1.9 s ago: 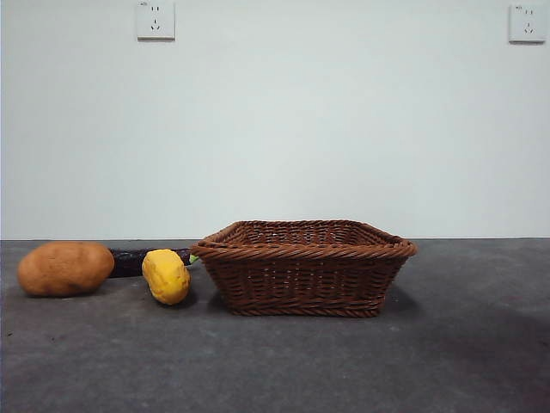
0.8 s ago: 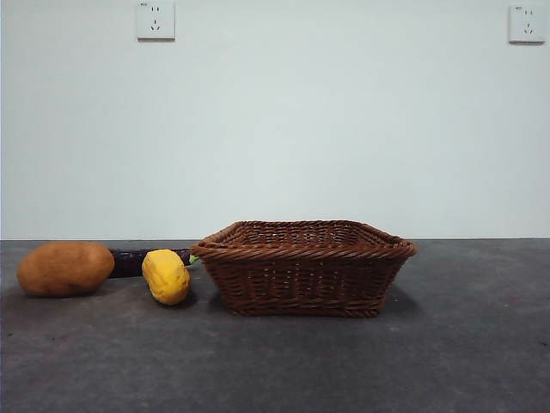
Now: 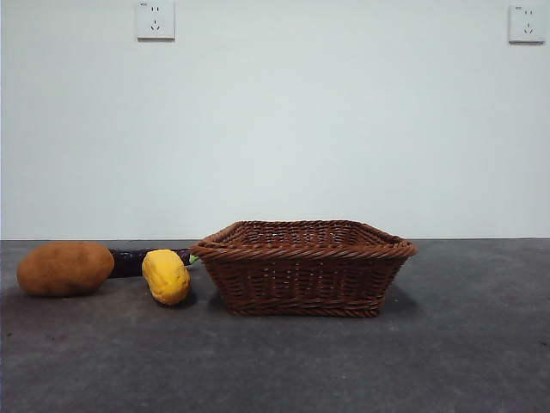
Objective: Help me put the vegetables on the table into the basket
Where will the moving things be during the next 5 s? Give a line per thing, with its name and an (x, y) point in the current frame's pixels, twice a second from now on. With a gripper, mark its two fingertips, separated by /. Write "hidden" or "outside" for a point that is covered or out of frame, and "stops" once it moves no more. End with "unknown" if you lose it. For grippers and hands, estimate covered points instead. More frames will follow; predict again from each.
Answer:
brown wicker basket: (304, 268) (304, 268) (304, 268) (304, 268) (304, 268) (304, 268) (318, 269) (373, 131) (409, 33) stops
left gripper: outside outside outside outside outside outside outside (60, 96)/(130, 38) (115, 183)/(193, 144) (122, 257)/(208, 229) (131, 288)/(213, 263)
right gripper: outside outside outside outside (341, 182)/(407, 216) (351, 223)/(400, 242) (360, 246)/(380, 250) (403, 99)/(411, 100) outside outside outside

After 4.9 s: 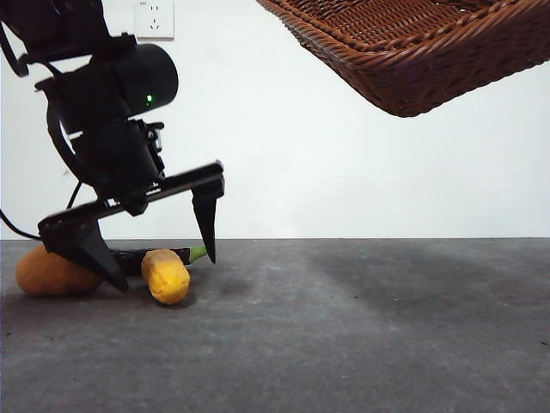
brown wicker basket: (412, 34) (412, 33) (414, 36) (404, 123) (362, 144) (327, 159) (333, 149) (396, 83) (409, 68) stops
yellow corn cob: (166, 276) (176, 274) (188, 268) (183, 24) (266, 76) (337, 128) (351, 139) (415, 79) (433, 60) (436, 55) (437, 54)
left gripper: (125, 289)/(214, 262) (151, 285)/(208, 267) (171, 277)/(208, 266) (148, 26)/(196, 14) (219, 83)/(271, 80) (267, 115)/(320, 123) (191, 22)/(240, 48) (63, 96)/(92, 99) (62, 203)/(82, 211) (68, 254)/(88, 265) (72, 260)/(86, 274)
right gripper: outside outside outside (425, 89)/(435, 87) (382, 105)/(392, 102) (345, 118)/(355, 115) (352, 109)/(362, 106) (421, 48)/(431, 46) (437, 33)/(447, 31) stops

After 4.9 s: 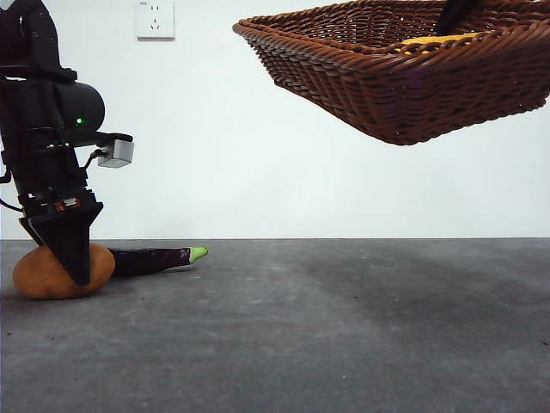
brown wicker basket: (407, 68) (412, 74) (355, 132) (306, 149) (298, 153) (346, 120) (392, 89) (392, 91) (395, 91) (392, 74) (346, 49)
yellow corn cob: (437, 54) hidden hidden hidden hidden hidden hidden (417, 75) (419, 75) hidden hidden
brown potato: (64, 271) (72, 186) hidden (259, 110) (260, 125) (318, 92) (373, 60) (375, 62) (379, 61) (386, 60) hidden
purple eggplant: (136, 262) (136, 262) (136, 262) (136, 262) (136, 262) (136, 262) (136, 262) (136, 262) (133, 254) (127, 232) hidden
left gripper: (71, 271)/(84, 285) (78, 185)/(98, 195) outside (253, 105)/(284, 114) (225, 105)/(306, 112) (169, 152)/(220, 159) (115, 199)/(139, 206) (129, 249)/(148, 258) (122, 253)/(132, 261) (116, 234)/(126, 241) outside
right gripper: (436, 34)/(445, 33) (441, 40)/(451, 39) (378, 96)/(388, 95) (332, 106)/(343, 105) (325, 107)/(335, 106) (373, 77)/(383, 76) (419, 48)/(430, 47) (419, 50)/(430, 49) (422, 50)/(432, 49) (428, 49)/(438, 48) outside

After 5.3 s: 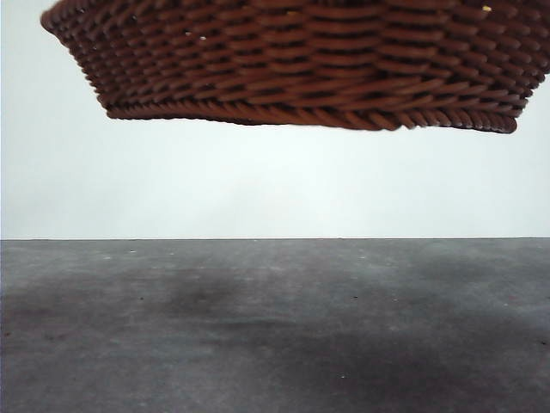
brown wicker basket: (308, 43) (314, 59) (315, 75) (422, 135) (461, 226) (463, 272) stops
brown potato: hidden hidden hidden (442, 137) (443, 208) (447, 254) stops
purple eggplant: hidden hidden hidden (428, 140) (432, 206) (437, 250) stops
right gripper: outside outside (372, 60)/(382, 60) (470, 105)/(479, 106) (506, 197)/(515, 198) (511, 249)/(520, 250) (491, 198)/(542, 225) (473, 34)/(513, 66) outside outside outside

